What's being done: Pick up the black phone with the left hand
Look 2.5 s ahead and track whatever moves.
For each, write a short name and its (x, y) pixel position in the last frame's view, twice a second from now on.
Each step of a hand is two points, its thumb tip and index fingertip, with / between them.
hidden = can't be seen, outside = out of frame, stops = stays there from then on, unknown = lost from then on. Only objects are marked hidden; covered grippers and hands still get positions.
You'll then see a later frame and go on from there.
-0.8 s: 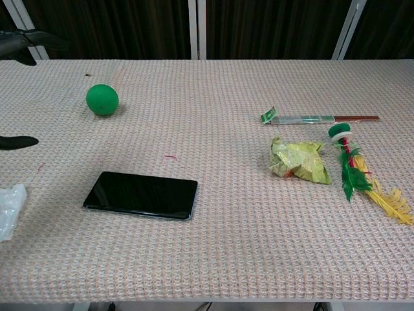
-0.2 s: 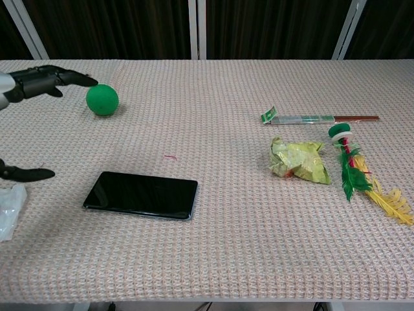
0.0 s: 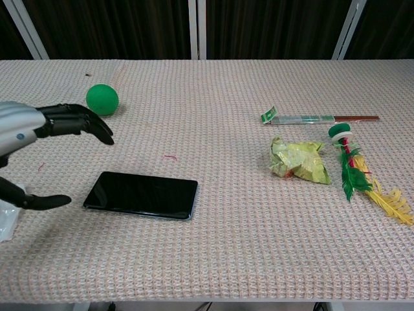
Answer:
black phone with teal back: (143, 195) (143, 195) (143, 193) (146, 184) (154, 159) (171, 142)
left robot hand: (71, 200)/(113, 143) (106, 214)/(143, 168) (127, 217)/(159, 183) (130, 196)/(152, 176) (145, 160)/(156, 148) (158, 133)/(182, 95)

